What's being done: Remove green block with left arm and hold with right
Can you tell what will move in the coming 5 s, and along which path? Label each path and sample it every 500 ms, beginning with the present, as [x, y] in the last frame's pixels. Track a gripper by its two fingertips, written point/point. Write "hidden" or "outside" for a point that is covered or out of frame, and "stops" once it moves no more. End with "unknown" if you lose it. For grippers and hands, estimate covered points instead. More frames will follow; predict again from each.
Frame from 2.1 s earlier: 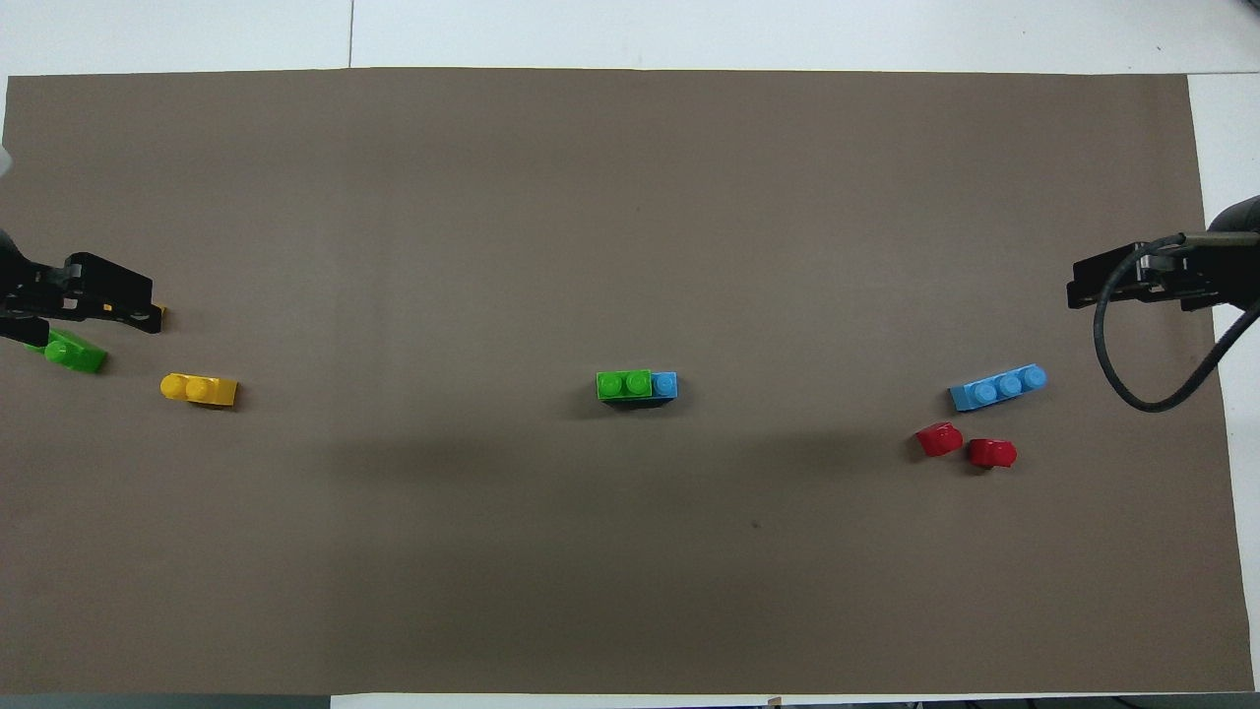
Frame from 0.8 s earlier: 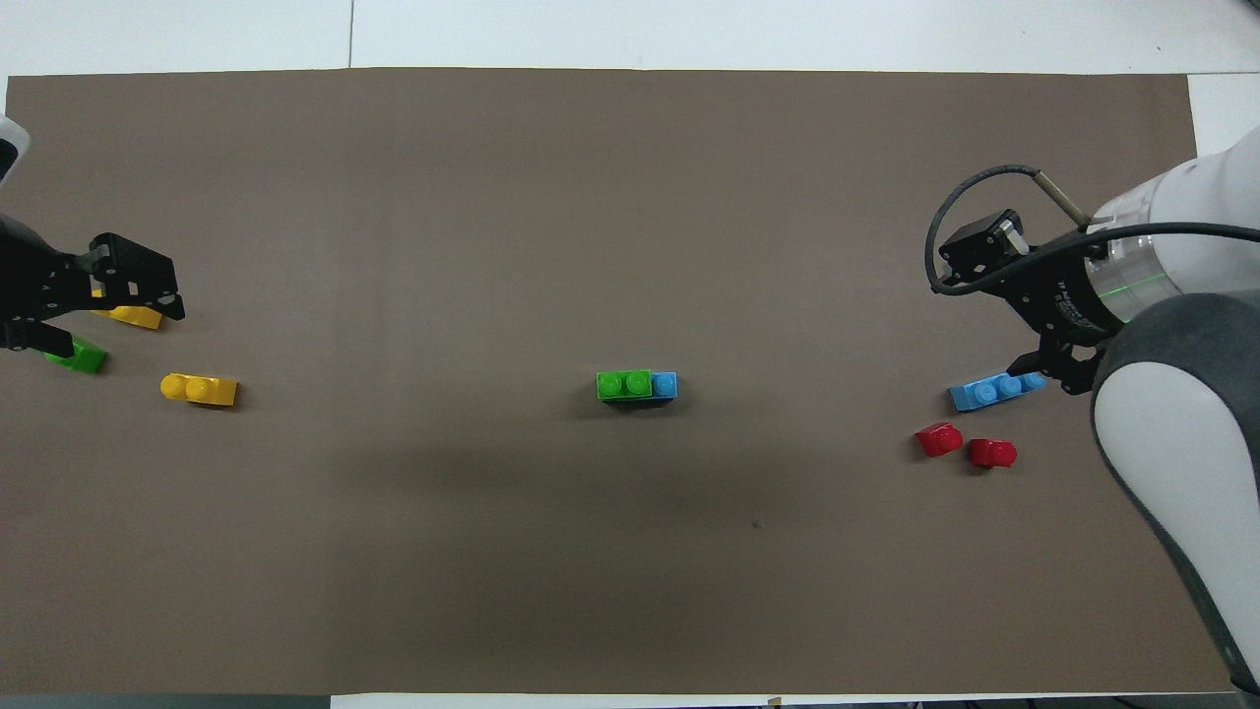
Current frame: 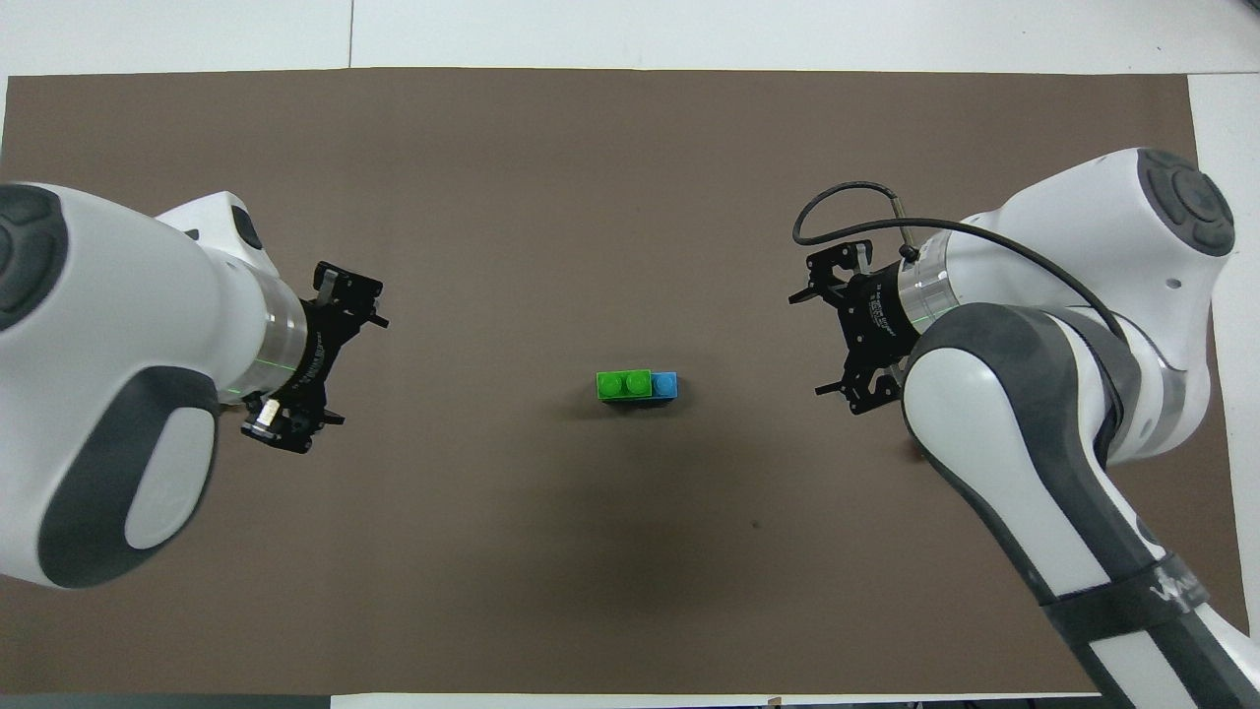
green block: [624, 386] [624, 386] [624, 386] [624, 386] [624, 386] [624, 386] [624, 387] [624, 388] [624, 388] hidden [569, 356]
robot's left gripper: [369, 320]/[327, 407] [473, 348]/[465, 439] [549, 340]/[559, 422] [561, 324]/[576, 400] [574, 320]/[590, 392] [596, 335]/[611, 406] [599, 339]/[615, 409] [601, 341]/[615, 412] [611, 361]/[619, 405] [616, 371]/[620, 397] [561, 344]/[566, 373]
robot's right gripper: [824, 385]/[798, 302] [771, 381]/[760, 300] [732, 397]/[724, 321] [717, 414]/[710, 340] [685, 418]/[682, 347] [670, 418]/[668, 348] [669, 415]/[664, 355] [667, 397]/[665, 372] [668, 397]/[664, 372] [670, 394]/[666, 369] [675, 385]/[673, 359]

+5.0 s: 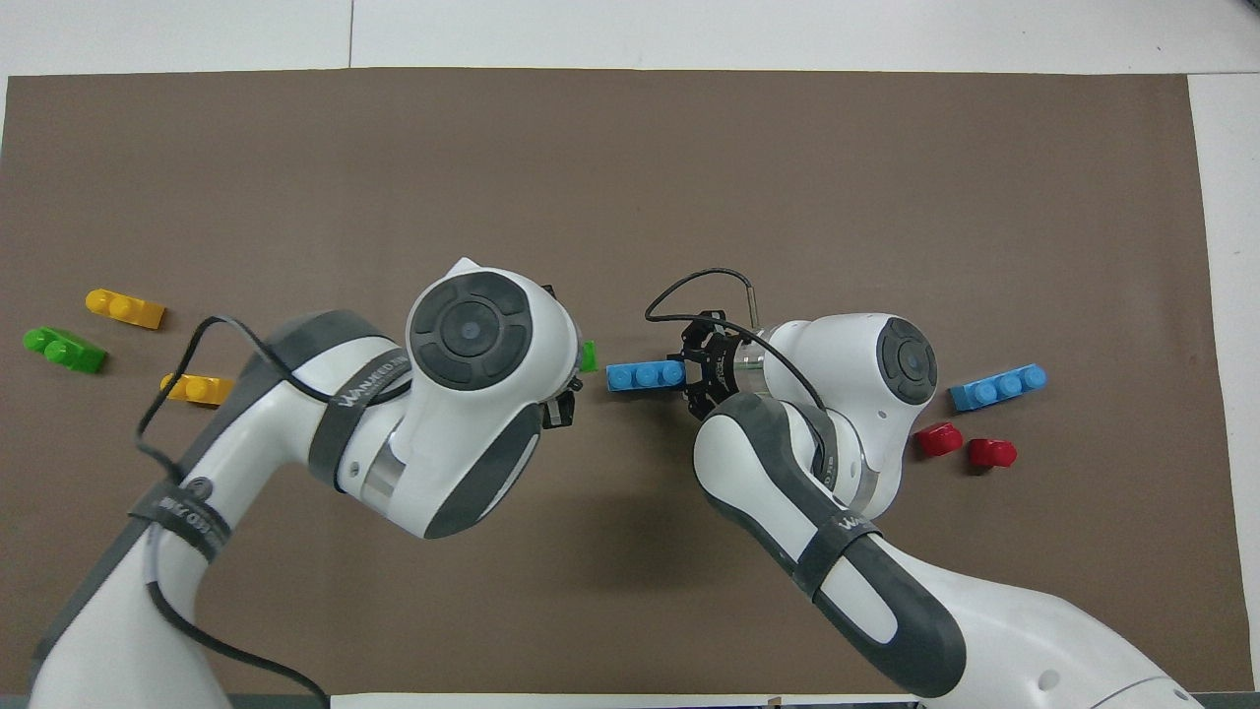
green block: [569, 356] [402, 325] [263, 311] [219, 311] [227, 299] [238, 297] stops
long blue block: [646, 374] [736, 327] [857, 299] [910, 315] [913, 333] stops
robot's left gripper: [559, 344]/[564, 372] [384, 300]/[384, 331] [236, 294]/[228, 324] [213, 291]/[201, 317] [227, 277]/[216, 301] [238, 276]/[225, 298] [240, 250]/[202, 307] [210, 247]/[156, 303] [184, 278]/[100, 317] [143, 327]/[38, 345] [140, 342]/[31, 361]
robot's right gripper: [676, 384]/[673, 359] [753, 317]/[749, 289] [895, 304]/[891, 277] [944, 325]/[939, 299] [938, 342]/[933, 317] [934, 345]/[930, 320] [949, 337]/[943, 296] [982, 318]/[974, 241] [1056, 287]/[1027, 203] [1106, 288]/[1030, 238] [1148, 290]/[1048, 291]

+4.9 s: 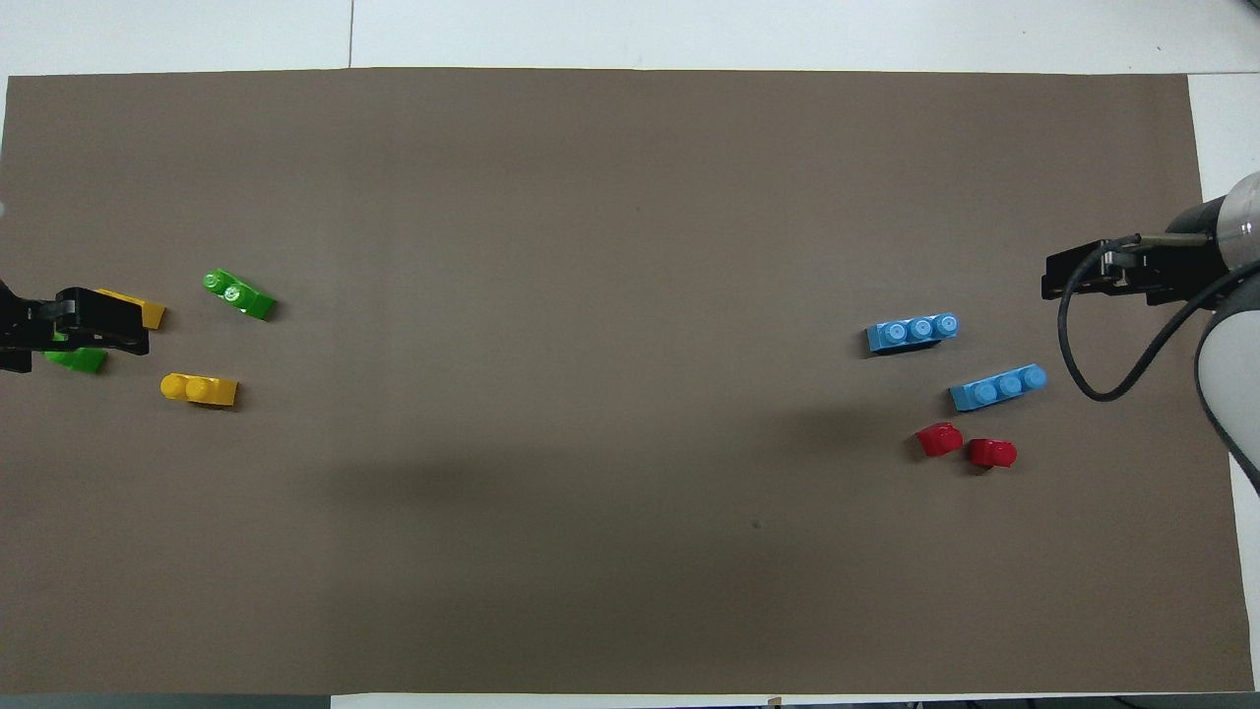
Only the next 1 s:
robot's right gripper: [1149, 292]/[1050, 287] [1148, 306]/[1048, 308] [1147, 319]/[1048, 322]

